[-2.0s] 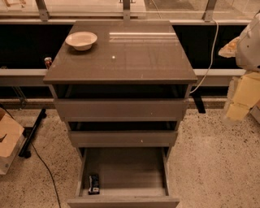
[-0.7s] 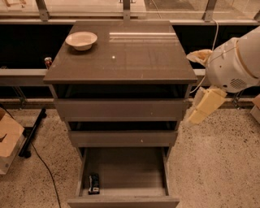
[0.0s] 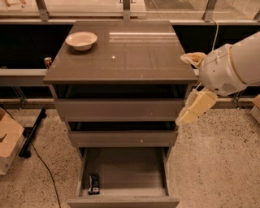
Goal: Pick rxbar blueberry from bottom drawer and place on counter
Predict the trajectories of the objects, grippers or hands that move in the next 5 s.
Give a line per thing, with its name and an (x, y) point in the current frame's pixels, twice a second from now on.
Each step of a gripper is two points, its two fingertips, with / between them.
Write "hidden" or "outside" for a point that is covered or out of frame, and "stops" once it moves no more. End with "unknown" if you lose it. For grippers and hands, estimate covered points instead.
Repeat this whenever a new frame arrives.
robot gripper with yellow fingers: (181, 58)/(178, 123) (176, 68)/(169, 131) (170, 81)/(161, 140) (164, 90)/(154, 146) (152, 98)/(144, 151) (140, 106)/(133, 155) (135, 117)/(126, 161) (134, 121)/(124, 164) (130, 127)/(119, 169) (125, 134)/(114, 174) (124, 140)/(112, 177)

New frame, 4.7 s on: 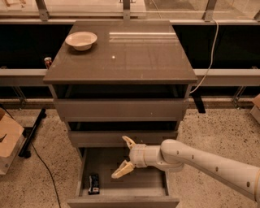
robot gripper with yellow fingers: (123, 137)/(113, 176) (124, 142)/(111, 178) (123, 145)/(108, 179) (119, 147)/(105, 180) (114, 148)/(102, 180) (109, 152)/(99, 183) (104, 156)/(95, 187) (101, 158)/(92, 189) (99, 161)/(90, 191) (97, 165)/(89, 192) (93, 170)/(88, 189)

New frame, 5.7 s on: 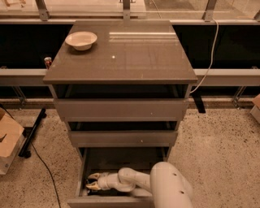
dark blue rxbar blueberry bar: (92, 185) (95, 181) (99, 178) (103, 175) (112, 174) (123, 166) (132, 152) (136, 131) (135, 104) (135, 80) (136, 69)
robot gripper with yellow fingers: (89, 177)/(87, 186) (92, 174)/(90, 181) (96, 172)/(94, 176) (100, 169)/(99, 172) (108, 166)/(107, 169) (119, 157)/(118, 160) (128, 142)/(126, 146) (131, 122)/(130, 125) (130, 94)/(129, 98) (129, 70)/(128, 74) (131, 61)/(131, 64)

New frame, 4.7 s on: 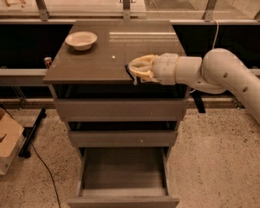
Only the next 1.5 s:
dark blue rxbar blueberry bar: (136, 73) (137, 67) stops
robot gripper with yellow fingers: (130, 64)/(129, 68) (132, 59)/(131, 62) (133, 56)/(131, 60) (133, 55)/(130, 60)

